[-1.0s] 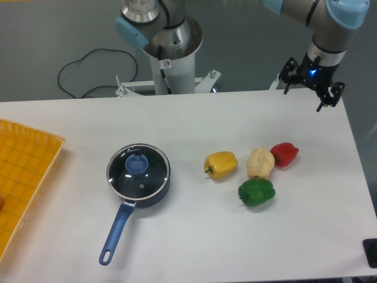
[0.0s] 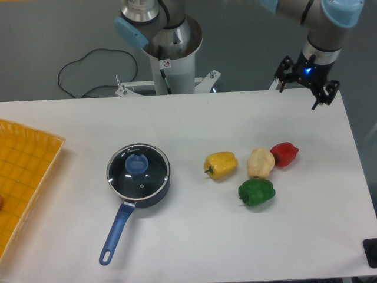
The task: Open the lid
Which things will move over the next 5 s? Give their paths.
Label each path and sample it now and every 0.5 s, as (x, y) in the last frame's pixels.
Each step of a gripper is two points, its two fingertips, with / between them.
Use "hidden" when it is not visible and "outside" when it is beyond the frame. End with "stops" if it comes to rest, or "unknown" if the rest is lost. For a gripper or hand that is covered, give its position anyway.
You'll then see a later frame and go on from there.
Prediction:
gripper: (314, 106)/(284, 91) (297, 109)/(267, 94) (253, 129)/(225, 112) (214, 139)/(183, 128) (188, 146)/(157, 137) (169, 148)/(139, 138) (163, 150)/(132, 141) (156, 155)/(125, 146) (151, 161)/(121, 153) (152, 165)/(122, 156) (154, 169)/(124, 160)

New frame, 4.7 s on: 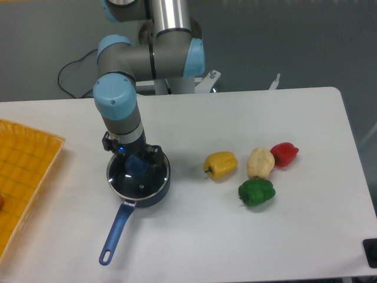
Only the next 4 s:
glass lid with blue knob: (138, 172) (138, 172) (138, 172) (138, 172) (139, 172) (140, 171) (144, 169) (163, 165) (180, 165)
gripper: (153, 166)/(123, 157) (154, 169)/(124, 161) (154, 171)/(124, 162) (151, 171)/(125, 163) (148, 171)/(128, 165) (146, 170)/(130, 165) (151, 167)/(134, 163) (173, 161)/(154, 157) (195, 159)/(176, 155)

